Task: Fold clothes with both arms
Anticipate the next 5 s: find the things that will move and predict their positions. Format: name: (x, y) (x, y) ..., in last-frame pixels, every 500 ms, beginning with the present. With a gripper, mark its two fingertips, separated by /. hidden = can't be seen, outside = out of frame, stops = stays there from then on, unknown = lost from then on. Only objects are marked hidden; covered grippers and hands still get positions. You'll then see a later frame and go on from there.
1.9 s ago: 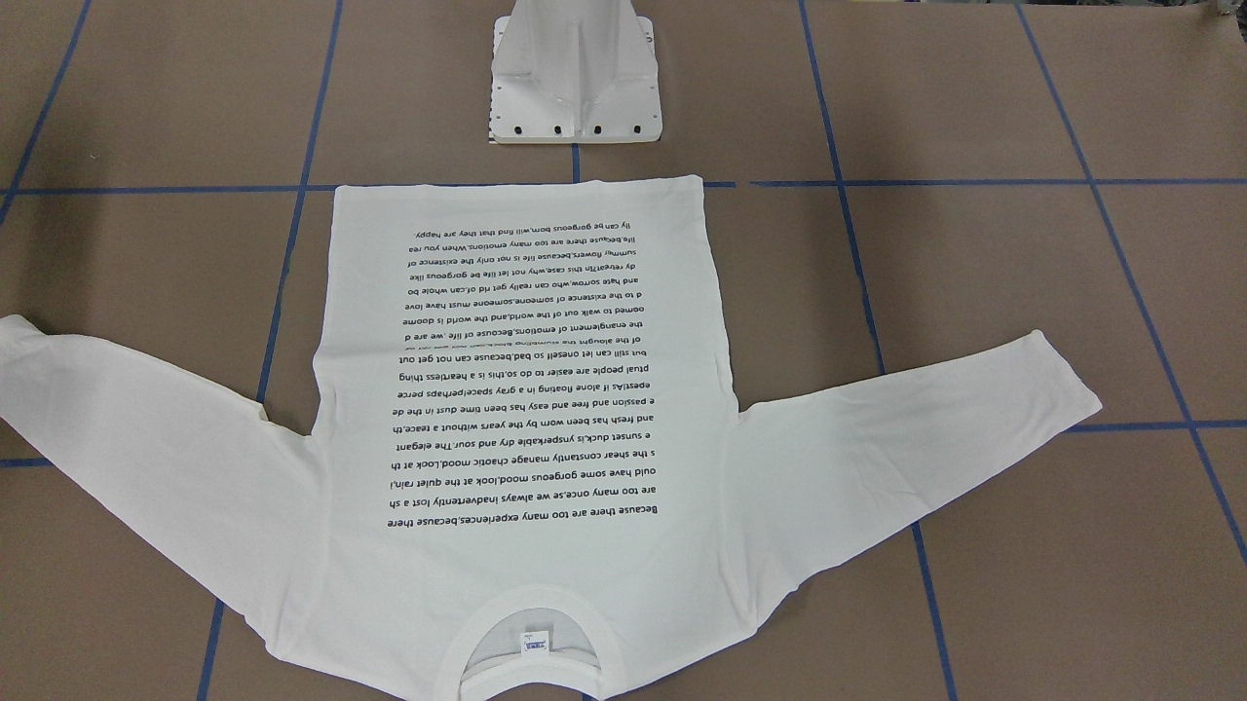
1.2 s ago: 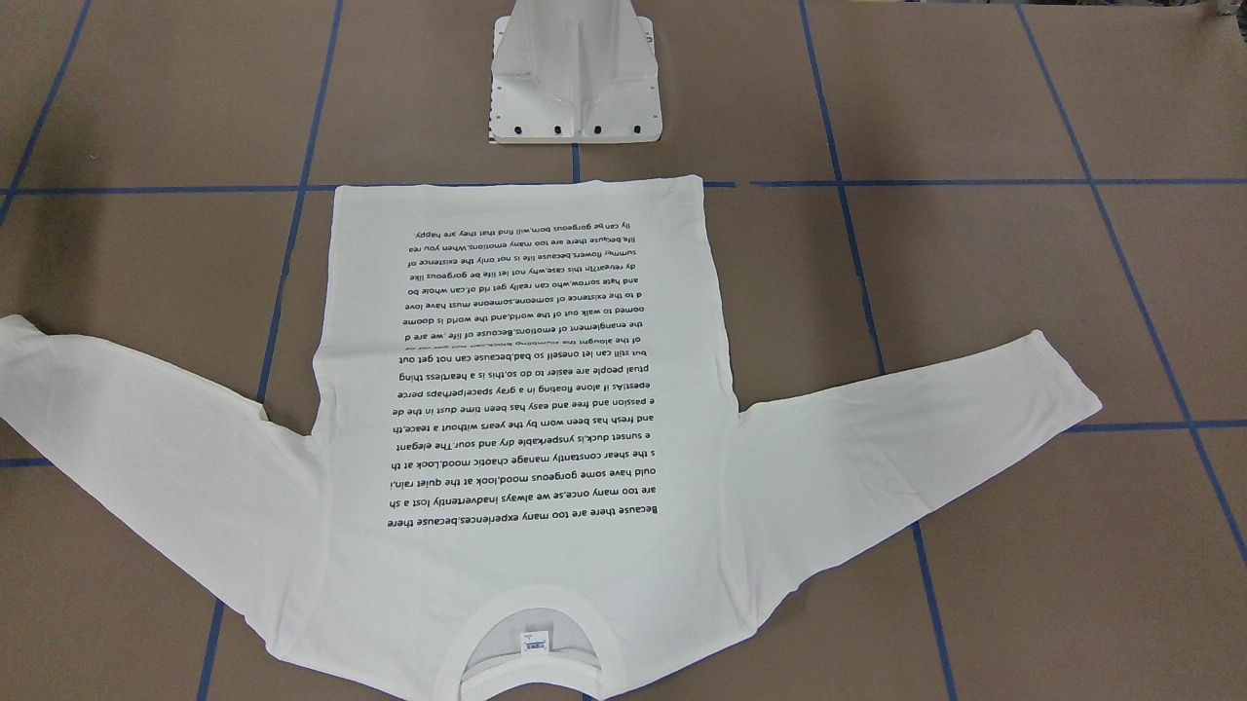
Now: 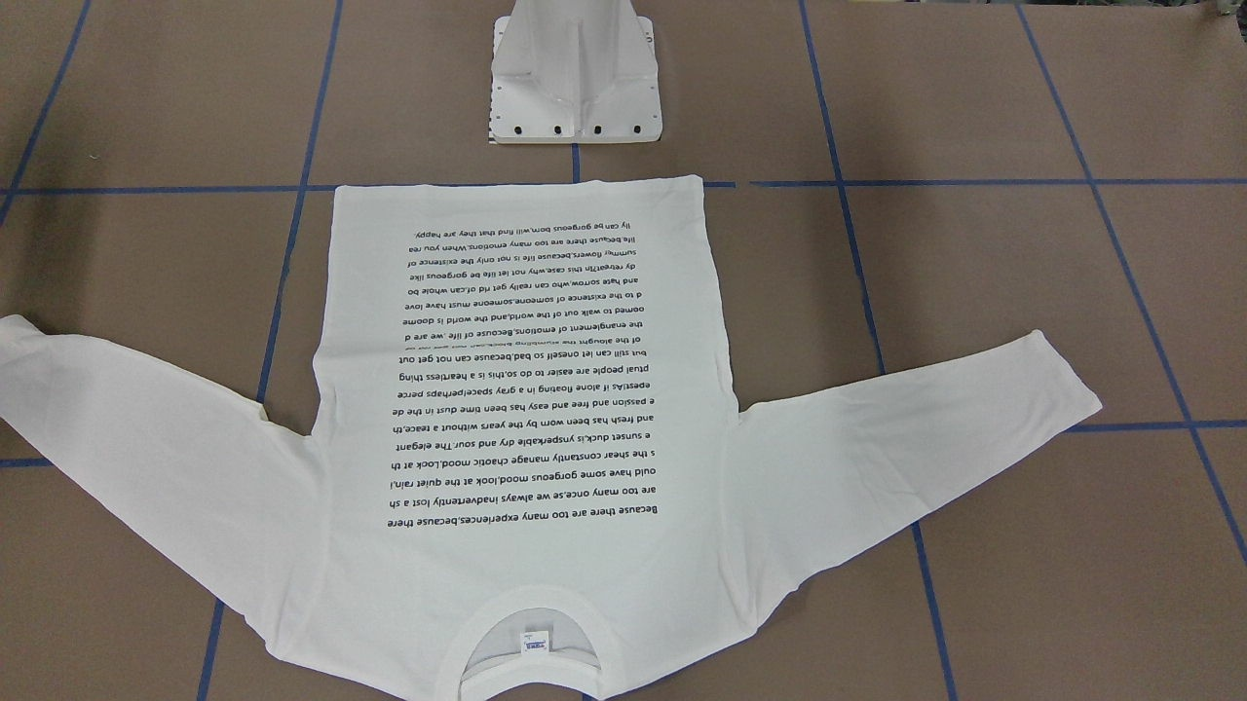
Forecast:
white long-sleeved printed shirt: (530, 454) (530, 454) (530, 454) (530, 454) (530, 454) (530, 454) (530, 454) (531, 454) (540, 453) (555, 452) (566, 452)
robot's right gripper: outside outside outside outside outside outside outside outside (109, 422)/(108, 422) (375, 412)/(374, 412) (634, 406)/(633, 406)

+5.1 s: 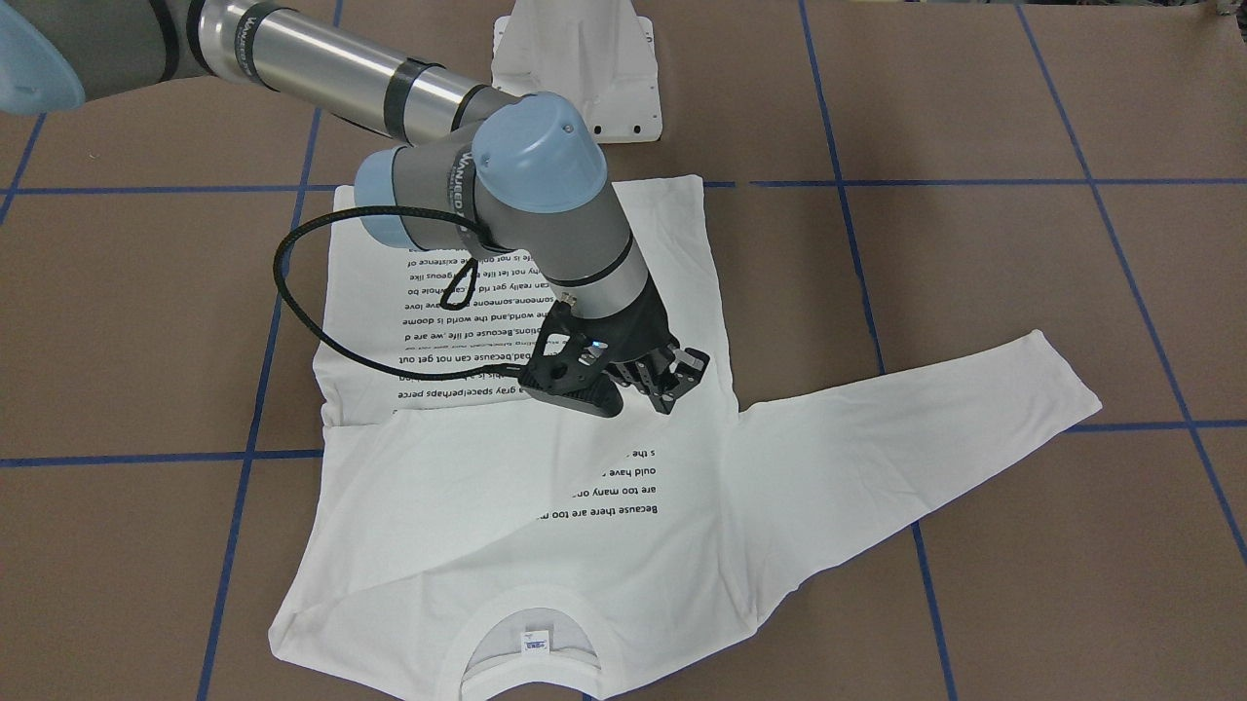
robot's left gripper: outside outside outside outside outside/(1245, 276) (1230, 346)/(1167, 335) (1113, 356)/(1060, 351) (1055, 345)/(1011, 343) (1045, 343)/(1012, 341) (1026, 338)/(1025, 338) (1031, 338)/(1026, 338)
robot's right gripper: (664, 407)/(663, 407) (715, 383)/(714, 383) (720, 397)/(710, 396) (749, 385)/(692, 372) (518, 361)/(475, 346) (283, 345)/(228, 329) (169, 345)/(108, 335) (157, 345)/(96, 335) stops

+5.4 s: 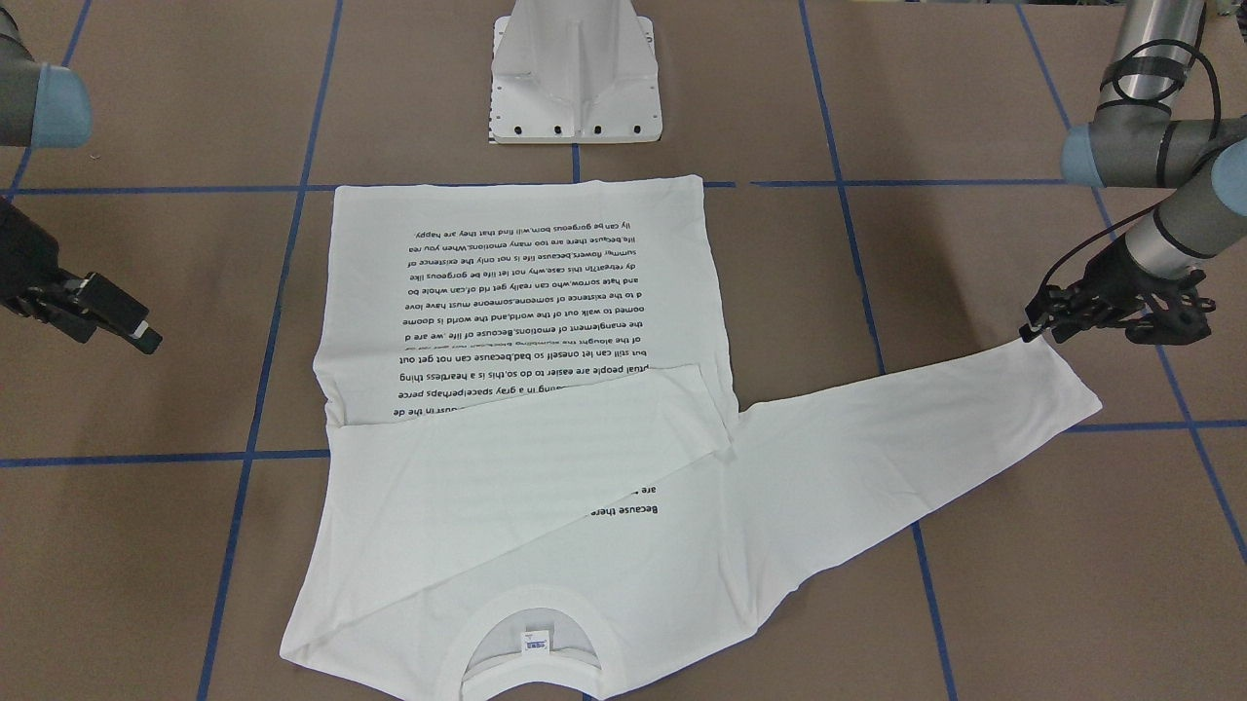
white long-sleeved printed shirt: (573, 452) (573, 452) (573, 452) (573, 452) (573, 452) (573, 452) (561, 451) (546, 449) (529, 445) stops
robot's left gripper: (1052, 338)/(1021, 337) (1053, 341)/(1022, 341) (1053, 343)/(1023, 343) (1047, 342)/(1016, 342) (1035, 341)/(1017, 341) (1018, 339)/(1016, 339) (930, 340)/(927, 339) (697, 306)/(694, 306) (482, 314)/(478, 314) (385, 314)/(381, 314) (374, 309)/(360, 309)
robot's right gripper: (155, 347)/(93, 337) (154, 345)/(93, 335) (153, 345)/(92, 335) (151, 346)/(90, 335) (150, 346)/(89, 335) (150, 345)/(89, 334) (148, 343)/(87, 332) (137, 344)/(76, 332) (124, 347)/(63, 335) stops

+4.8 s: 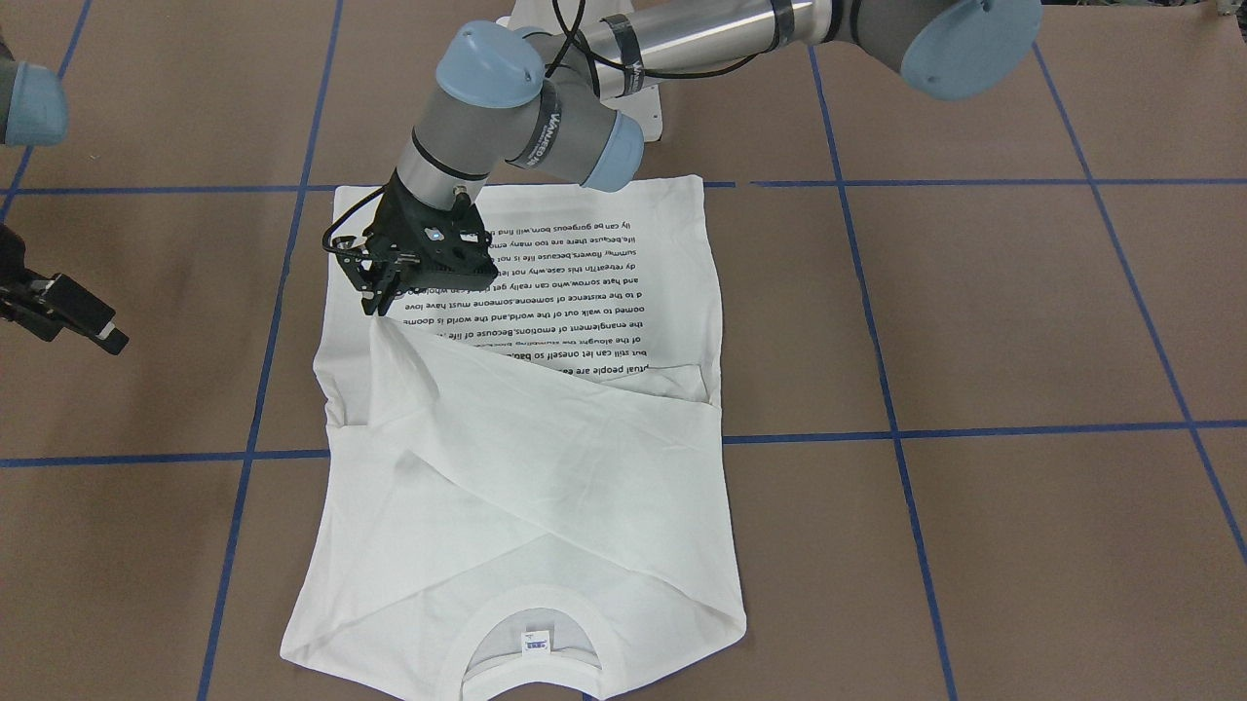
robot's left gripper: (376, 310)/(369, 310) (393, 299)/(335, 295) (509, 262)/(433, 249) (657, 261)/(583, 241) (716, 263)/(642, 243) (719, 259)/(644, 239) (718, 257)/(644, 236) (720, 256)/(646, 236) (725, 251)/(651, 231) (728, 251)/(654, 231) (728, 239)/(660, 229)
robot's right gripper: (121, 347)/(59, 336) (124, 344)/(63, 333) (191, 328)/(133, 315) (332, 282)/(280, 267) (388, 238)/(345, 219) (366, 216)/(330, 193) (360, 205)/(325, 182) (359, 202)/(327, 181) (359, 202)/(329, 183) (353, 198)/(342, 190) (351, 187)/(350, 187)

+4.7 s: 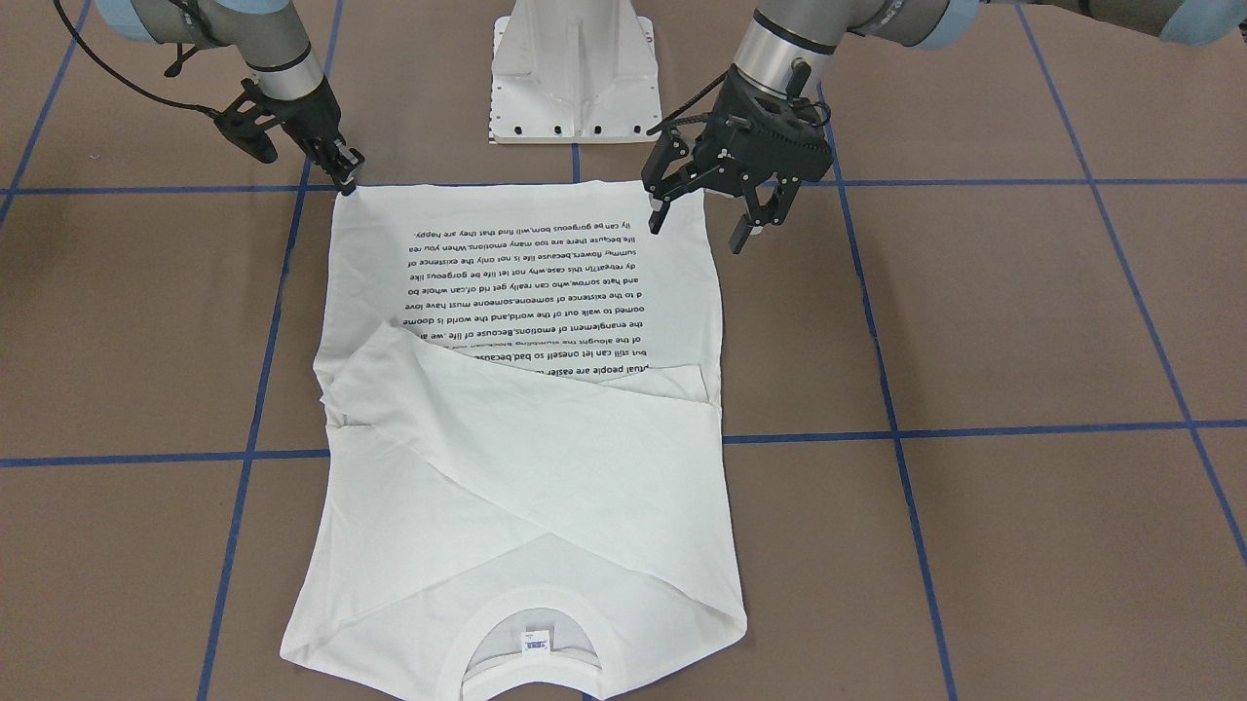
white long-sleeved printed shirt: (520, 442) (520, 441) (520, 440) (520, 440) (520, 440) (520, 440) (520, 438) (520, 437) (526, 425) (537, 403) (548, 381)
robot's left gripper: (729, 251)/(656, 232) (716, 216)/(655, 214) (706, 167)/(654, 179) (710, 173)/(666, 186) (710, 179)/(676, 190) (708, 178)/(682, 187) (698, 178)/(687, 182) (689, 173)/(689, 173) (700, 150)/(700, 151) (733, 126)/(732, 126) (725, 100)/(725, 100)
robot's right gripper: (349, 193)/(348, 192) (352, 183)/(351, 183) (348, 175)/(347, 175) (344, 174)/(344, 173) (344, 173)/(343, 172) (344, 173)/(343, 172) (344, 173)/(343, 172) (343, 173)/(342, 172) (354, 160)/(353, 159) (369, 140)/(368, 140) (378, 123)/(377, 122)

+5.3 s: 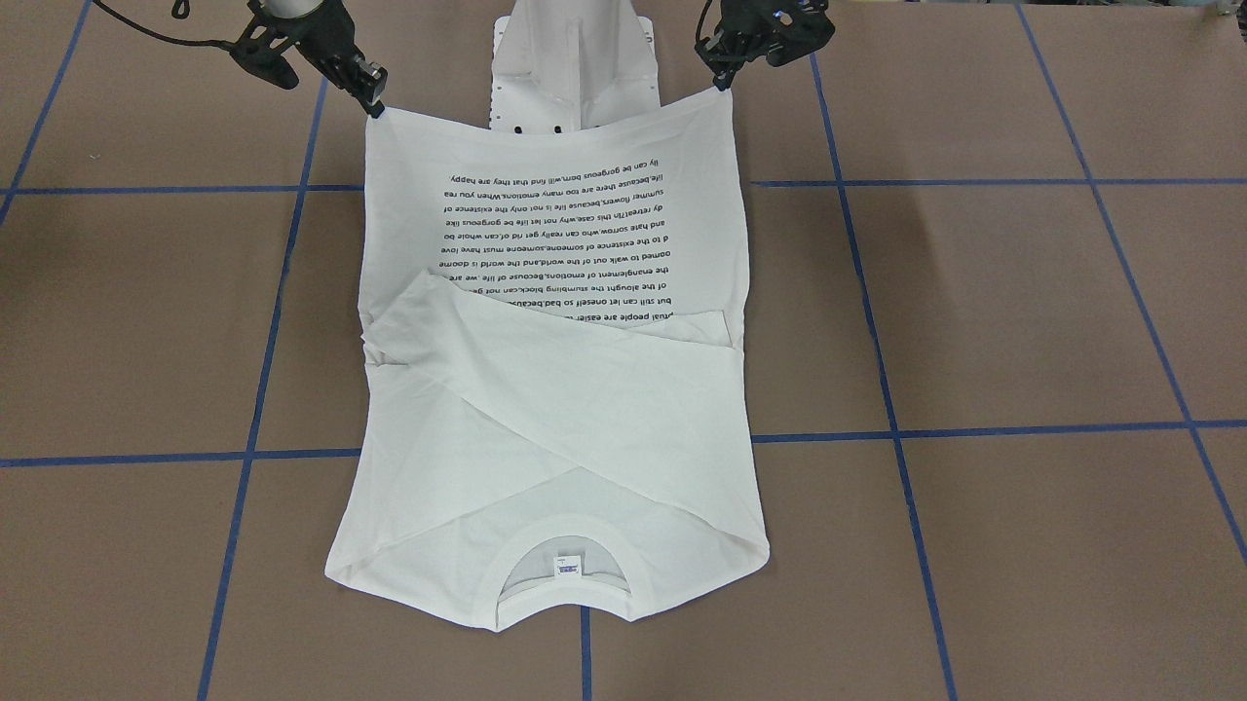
white long-sleeved printed shirt: (553, 370) (553, 397) (552, 425) (551, 443) (550, 452) (549, 462) stops
robot's left gripper: (719, 88)/(719, 88) (708, 101)/(708, 101) (704, 200)/(703, 200) (735, 322)/(735, 322) (771, 404)/(770, 404) (768, 471)/(768, 472) (773, 496)/(773, 496) (779, 498)/(779, 498) (788, 502)/(787, 502) (796, 501)/(783, 505) (800, 485)/(769, 490)
robot's right gripper: (379, 115)/(378, 115) (353, 137)/(352, 137) (324, 213)/(323, 213) (300, 324)/(298, 324) (279, 413)/(278, 412) (295, 481)/(294, 480) (294, 535)/(293, 534) (307, 548)/(306, 547) (308, 555)/(307, 555) (330, 566)/(304, 546) (329, 515)/(286, 483)

